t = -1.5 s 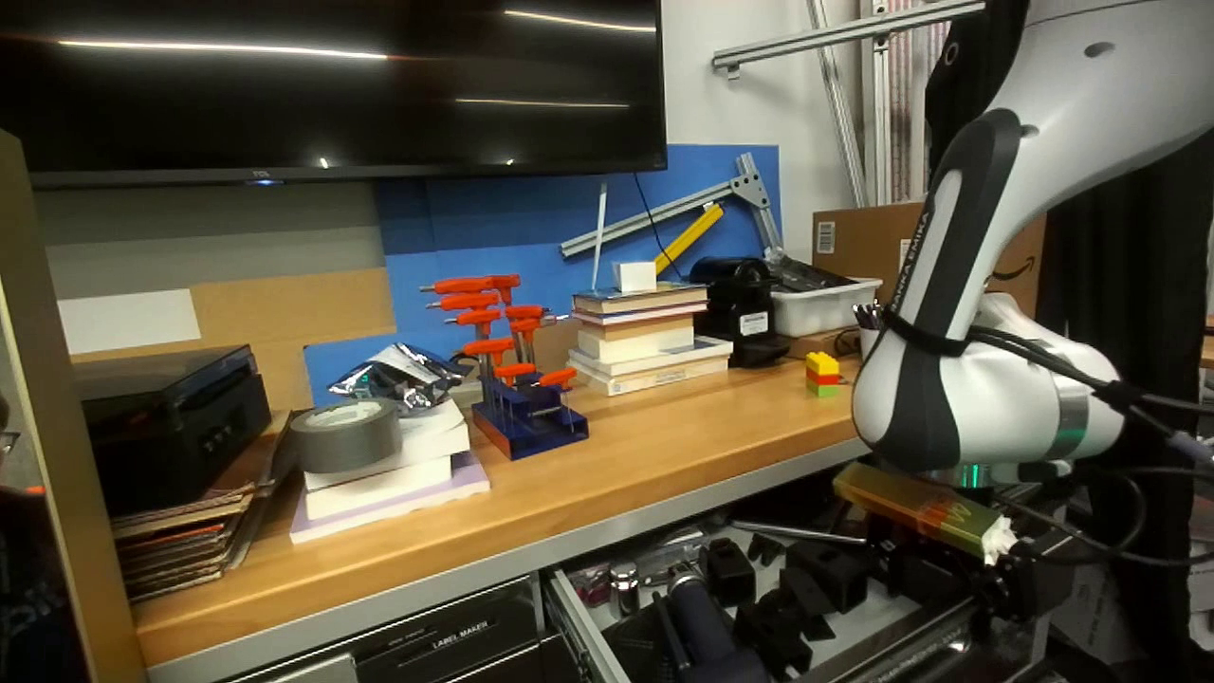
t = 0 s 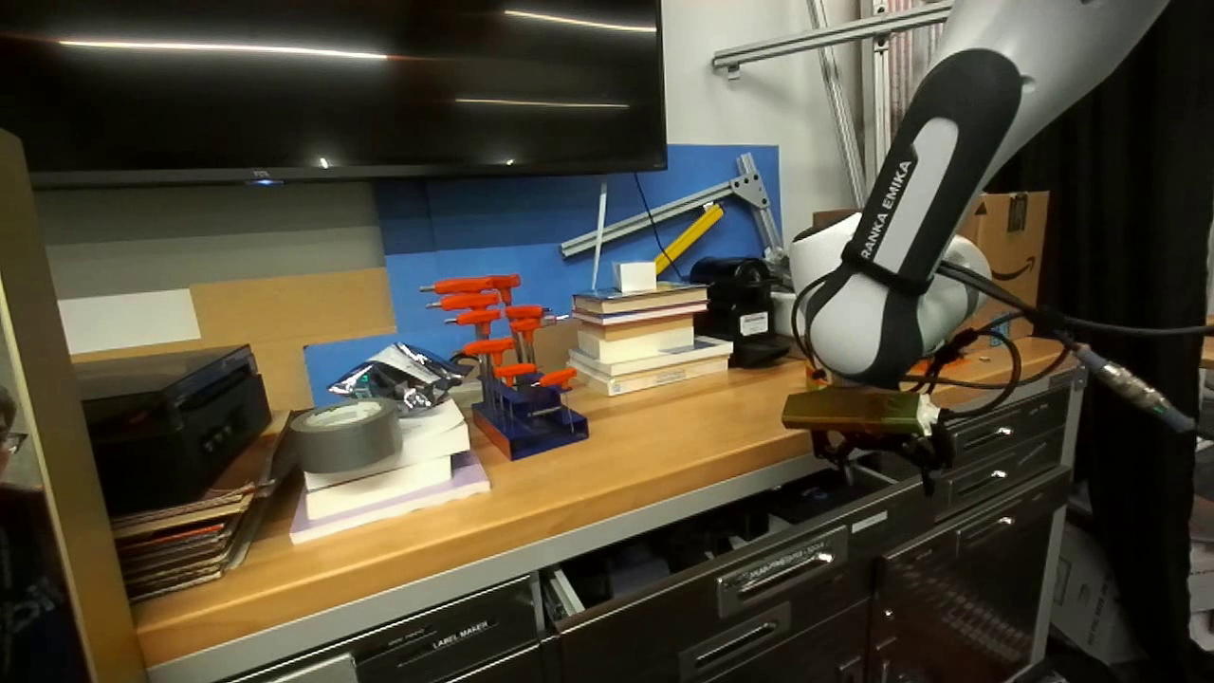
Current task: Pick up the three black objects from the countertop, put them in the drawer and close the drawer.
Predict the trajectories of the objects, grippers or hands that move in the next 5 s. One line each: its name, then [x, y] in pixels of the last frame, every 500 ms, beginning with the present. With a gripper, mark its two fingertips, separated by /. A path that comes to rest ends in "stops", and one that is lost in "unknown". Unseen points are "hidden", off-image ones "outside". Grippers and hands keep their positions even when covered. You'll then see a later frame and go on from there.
black metal drawer: [732, 567] [732, 567] [732, 567] [720, 561] [709, 553] stops
gripper: [926, 490]/[852, 484] [968, 526]/[879, 526] [980, 607]/[884, 593] [931, 623]/[850, 605] [878, 599]/[809, 582] [886, 596]/[817, 579] [941, 560]/[861, 551] [926, 484]/[841, 486] [922, 392]/[845, 399] [935, 322]/[863, 329] [988, 287]/[905, 298]

